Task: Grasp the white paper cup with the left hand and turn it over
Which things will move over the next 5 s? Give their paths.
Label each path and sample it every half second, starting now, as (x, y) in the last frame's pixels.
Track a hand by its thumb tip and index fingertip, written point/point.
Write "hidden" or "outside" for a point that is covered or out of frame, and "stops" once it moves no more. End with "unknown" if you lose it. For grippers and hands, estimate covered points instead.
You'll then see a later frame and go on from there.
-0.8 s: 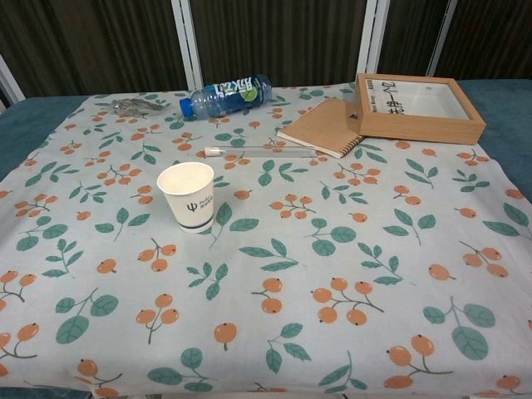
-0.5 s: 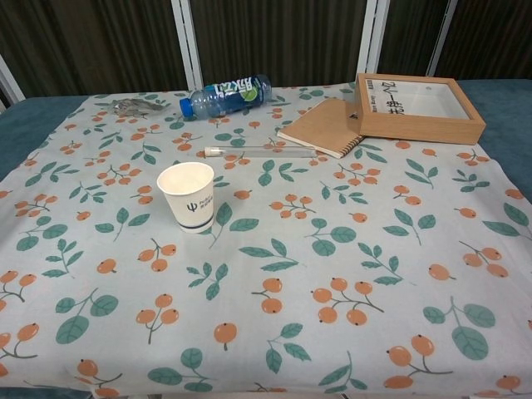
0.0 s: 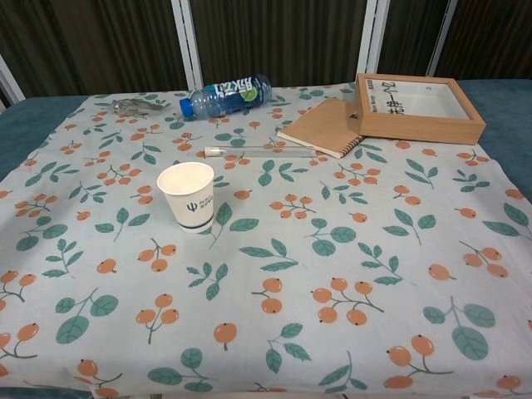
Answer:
white paper cup: (189, 196) (189, 196) (189, 196) (189, 196) (189, 196) (188, 197) (186, 188) (170, 187) (156, 193) (155, 193) (157, 189)
left robot hand: outside (80, 177)/(132, 101) (144, 193)/(207, 129) (168, 217)/(234, 168) (172, 215)/(235, 175) (178, 208)/(221, 185) (178, 194)/(204, 171) (161, 190)/(178, 167) (147, 198)/(161, 171) (140, 197)/(153, 153) (139, 192)/(179, 136)

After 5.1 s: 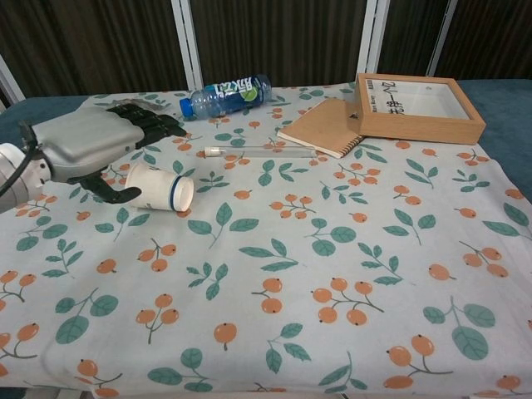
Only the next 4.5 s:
white paper cup: (158, 188) (158, 188) (157, 187) (155, 183) (163, 154) (143, 164) (141, 176) (139, 190) stops
left robot hand: (140, 191)/(185, 134) (163, 209)/(213, 162) (161, 214)/(206, 172) (163, 205)/(194, 176) (172, 161)/(187, 128) (148, 160)/(154, 128) (144, 172)/(148, 138) (136, 153)/(130, 106) outside outside

